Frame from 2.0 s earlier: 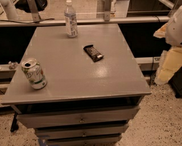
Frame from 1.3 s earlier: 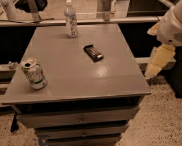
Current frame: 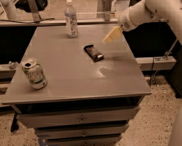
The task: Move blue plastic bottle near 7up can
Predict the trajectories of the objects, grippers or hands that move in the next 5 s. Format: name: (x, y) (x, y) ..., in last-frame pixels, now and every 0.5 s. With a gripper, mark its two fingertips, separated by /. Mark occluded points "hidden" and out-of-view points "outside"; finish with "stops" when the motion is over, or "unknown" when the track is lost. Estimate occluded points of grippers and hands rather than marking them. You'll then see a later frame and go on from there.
clear plastic bottle with blue label: (71, 21) (71, 21) (71, 21) (71, 21) (71, 21) (71, 21) (71, 21) (72, 20) (72, 19) (74, 18) (75, 17)
robot gripper: (104, 42)/(117, 16) (97, 38)/(112, 16) (94, 35)/(109, 16) (88, 34)/(103, 15) (75, 31)/(91, 15) (70, 29)/(88, 14) (68, 27)/(85, 14) (67, 24)/(79, 15) (66, 22)/(73, 17) (67, 21)/(74, 15) (69, 21)/(76, 14)

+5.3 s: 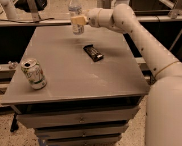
clear plastic bottle with blue label: (76, 17) (77, 27) (76, 32) (73, 37) (66, 41) (60, 45) (58, 50) (58, 56) (56, 61) (55, 65) (54, 66)
robot gripper: (70, 20)/(77, 13) (71, 33)/(78, 24) (71, 39)/(77, 29) (68, 44)/(74, 33) (59, 49)/(67, 38) (54, 53)/(61, 41) (53, 58)/(60, 46) (52, 64)/(59, 52) (50, 70)/(57, 56) (50, 73)/(57, 59) (49, 75)/(55, 60)

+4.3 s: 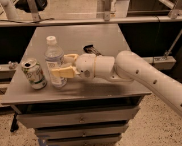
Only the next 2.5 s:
robot gripper: (50, 72)/(57, 58) (49, 74)/(56, 60) (49, 75)/(55, 60) (48, 79)/(58, 58) (49, 88)/(64, 52) (65, 81)/(78, 43)

